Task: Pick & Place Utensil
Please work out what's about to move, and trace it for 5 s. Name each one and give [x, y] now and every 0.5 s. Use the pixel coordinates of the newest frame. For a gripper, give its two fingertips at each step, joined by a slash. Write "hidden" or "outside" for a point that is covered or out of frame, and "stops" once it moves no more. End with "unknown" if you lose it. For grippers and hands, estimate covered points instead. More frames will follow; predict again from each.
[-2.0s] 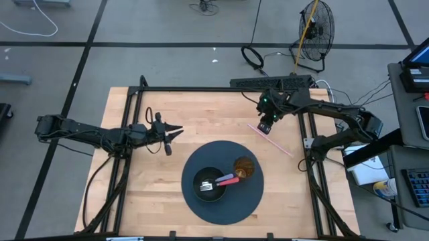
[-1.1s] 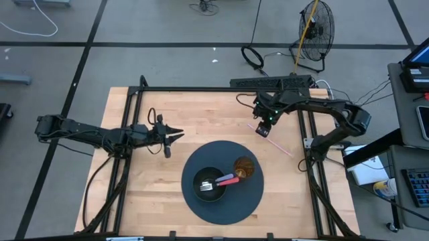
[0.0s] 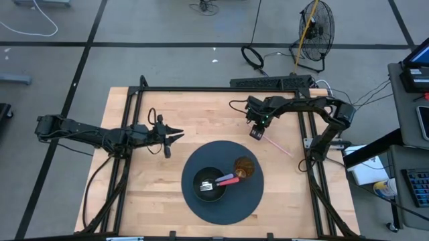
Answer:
pink straw: [270, 140] [270, 140] [270, 139] [271, 137] [272, 135] [270, 129] [263, 118] [258, 120] [254, 128] [250, 146] [246, 159]
robot's right gripper: [256, 131]/[258, 127] [256, 132]/[259, 128] [257, 135]/[260, 131] [259, 133]/[259, 133] [260, 132]/[260, 132] [257, 123]/[257, 123] [256, 112]/[256, 112] [253, 108]/[253, 108] [252, 119]/[252, 119] [252, 141]/[252, 141] [247, 161]/[247, 161]

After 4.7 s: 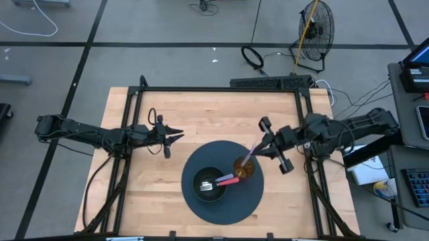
robot's left gripper: [184, 131]/[185, 134] [184, 133]/[185, 136] [184, 133]/[185, 136] [184, 133]/[185, 136] [184, 133]/[185, 136] [184, 133]/[185, 136] [184, 133]/[185, 136] [186, 136]/[186, 140] [185, 131]/[185, 135] [181, 122]/[181, 126] [173, 125]/[173, 128]
robot's right gripper: [251, 152]/[251, 152] [246, 161]/[246, 161] [243, 156]/[243, 156] [248, 157]/[248, 157] [249, 158]/[249, 158] [249, 161]/[248, 156] [261, 155]/[259, 146] [276, 143]/[275, 132] [273, 135]/[275, 125] [269, 131]/[270, 124] [270, 135]/[270, 129]

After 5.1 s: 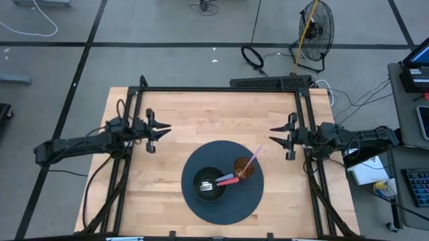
robot's left gripper: [171, 126]/[172, 129] [172, 132]/[172, 136] [170, 133]/[170, 136] [168, 134]/[168, 137] [168, 136]/[168, 139] [169, 140]/[169, 143] stops
robot's right gripper: [269, 137]/[270, 130] [267, 140]/[268, 134] [270, 140]/[270, 134] [269, 141]/[270, 136] [267, 144]/[267, 140] stops

